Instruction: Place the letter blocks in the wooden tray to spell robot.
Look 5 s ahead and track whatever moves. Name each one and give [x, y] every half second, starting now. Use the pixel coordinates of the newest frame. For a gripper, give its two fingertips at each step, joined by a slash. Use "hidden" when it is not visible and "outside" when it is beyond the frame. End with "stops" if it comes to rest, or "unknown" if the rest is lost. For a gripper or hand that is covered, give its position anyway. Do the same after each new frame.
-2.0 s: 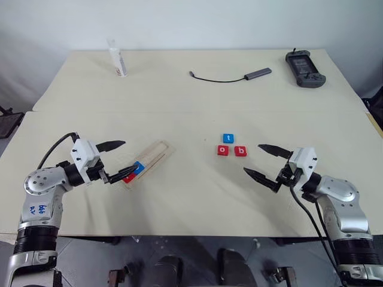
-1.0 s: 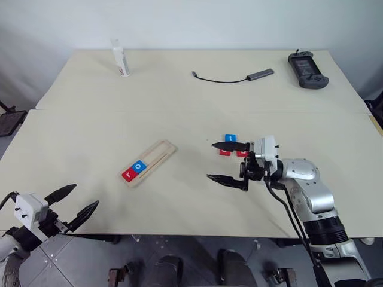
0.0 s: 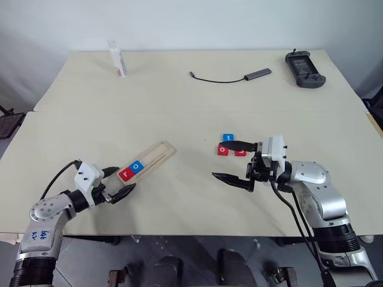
wooden tray: [146, 164] [166, 169] [190, 175] [209, 181] stops
red letter r block: [126, 174] [144, 174] [168, 175] [186, 177] [182, 176] stops
blue letter o block: [136, 167] [155, 170] [179, 174] [197, 177] stops
red letter b block: [240, 151] [241, 151] [241, 151] [241, 151] [236, 149] [241, 151] [238, 150] [239, 150] [242, 151] [252, 166] [262, 181]
left gripper: [120, 168]/[136, 184] [140, 167]/[150, 185] [164, 167]/[169, 189] [173, 166]/[175, 191] [157, 161]/[161, 190] [153, 163]/[161, 191] [153, 163]/[163, 190] [155, 163]/[165, 191] [159, 163]/[168, 191] [167, 162]/[174, 190] [175, 161]/[180, 188]
right gripper: [219, 143]/[212, 173] [243, 152]/[232, 179] [274, 162]/[257, 186] [313, 177]/[290, 197] [291, 143]/[271, 163] [253, 137]/[238, 154] [249, 143]/[230, 155] [244, 145]/[232, 150] [248, 148]/[236, 152] [257, 163]/[246, 167] [267, 179]/[256, 182]

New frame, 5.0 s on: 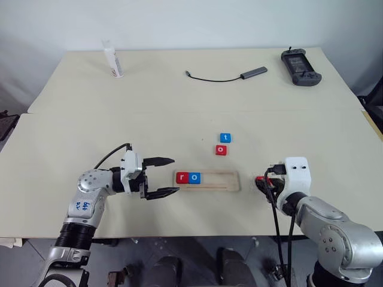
red letter b block: [262, 181] [262, 182] [259, 181] [242, 177] [225, 172] [213, 175] [207, 180] [206, 180] stops
left gripper: [175, 161]/[180, 188] [175, 167]/[179, 196] [173, 173]/[177, 202] [169, 171]/[176, 200] [166, 170]/[174, 198] [164, 170]/[173, 198] [164, 169]/[174, 197] [166, 164]/[176, 193] stops
right gripper: [267, 179]/[256, 182] [273, 173]/[264, 191] [269, 171]/[265, 197] [248, 168]/[246, 188] [227, 166]/[227, 180] [214, 167]/[213, 182] [208, 166]/[208, 188] [220, 171]/[219, 183] [210, 176]/[210, 179] [210, 178]/[210, 180] [205, 178]/[205, 181]

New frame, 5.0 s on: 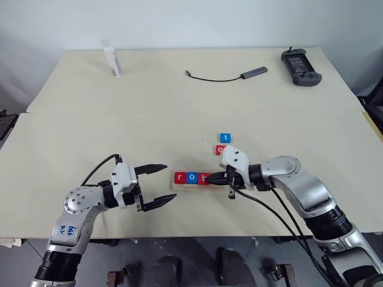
red letter o block: [221, 150] [220, 150] [220, 150] [224, 151] [221, 150] [222, 150] [220, 150] [220, 150] [230, 156] [246, 165] [262, 174]
left gripper: [168, 166]/[177, 194] [168, 166]/[177, 194] [168, 166]/[177, 194] [165, 166]/[174, 194] [159, 161]/[168, 188] [157, 161]/[167, 188] [156, 162]/[166, 188] [156, 165]/[167, 190] [159, 164]/[170, 190] [166, 162]/[174, 190] [172, 161]/[179, 189]
right gripper: [205, 178]/[205, 181] [202, 179]/[202, 182] [201, 182]/[201, 184] [238, 161]/[233, 172] [315, 165]/[292, 181] [270, 147]/[251, 161] [241, 137]/[223, 149] [230, 143]/[211, 152] [236, 150]/[217, 159] [251, 160]/[231, 169] [266, 169]/[245, 179]

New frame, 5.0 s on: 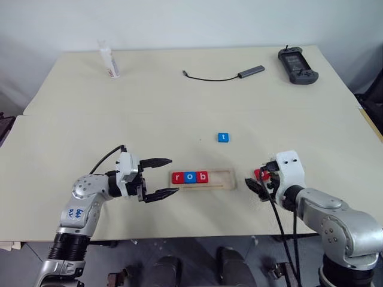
red letter o block: [262, 174] [263, 175] [263, 175] [241, 174] [220, 174] [217, 176] [215, 176] [215, 176] [216, 176] [214, 176] [213, 176]
left gripper: [172, 161]/[179, 189] [172, 166]/[178, 195] [172, 171]/[178, 202] [169, 171]/[176, 200] [166, 170]/[174, 200] [165, 169]/[173, 198] [164, 169]/[172, 197] [160, 168]/[170, 195] [156, 164]/[166, 191] [155, 161]/[167, 187] [153, 161]/[167, 186]
right gripper: [266, 169]/[245, 179] [267, 165]/[257, 179] [260, 164]/[263, 184] [241, 166]/[242, 182] [221, 168]/[221, 181] [224, 164]/[224, 183] [221, 172]/[221, 178] [249, 167]/[241, 176] [297, 154]/[276, 173] [273, 149]/[256, 162] [238, 137]/[226, 144]

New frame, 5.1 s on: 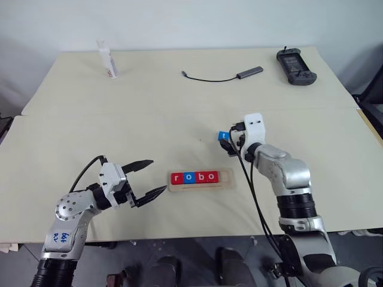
blue letter t block: [223, 136] [219, 135] [217, 134] [229, 142] [250, 161] [252, 170] [251, 172] [248, 172] [236, 173] [228, 174] [226, 176]
left gripper: [153, 161]/[167, 186] [155, 160]/[167, 186] [155, 160]/[168, 186] [160, 160]/[171, 188] [166, 162]/[176, 190] [169, 163]/[177, 192] [167, 164]/[175, 193] [167, 167]/[175, 197] [167, 170]/[175, 200] [166, 172]/[174, 202] [163, 171]/[173, 200]
right gripper: [231, 135]/[220, 141] [225, 134]/[214, 138] [222, 132]/[210, 137] [234, 141]/[224, 145] [255, 159]/[245, 165] [258, 165]/[250, 175] [256, 162]/[254, 180] [250, 165]/[251, 180] [239, 166]/[239, 180] [231, 166]/[231, 181] [231, 162]/[232, 185]

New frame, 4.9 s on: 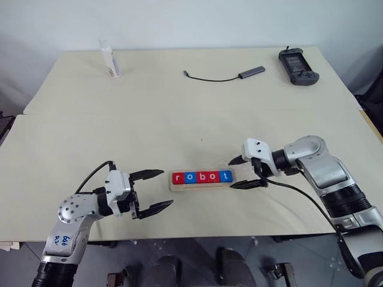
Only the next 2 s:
left gripper: [164, 172]/[174, 200] [160, 169]/[171, 198] [159, 167]/[169, 196] [161, 179]/[171, 207] [145, 164]/[155, 192]
right gripper: [229, 164]/[230, 187] [243, 156]/[239, 180] [239, 168]/[239, 173] [227, 174]/[227, 176] [261, 164]/[257, 190]

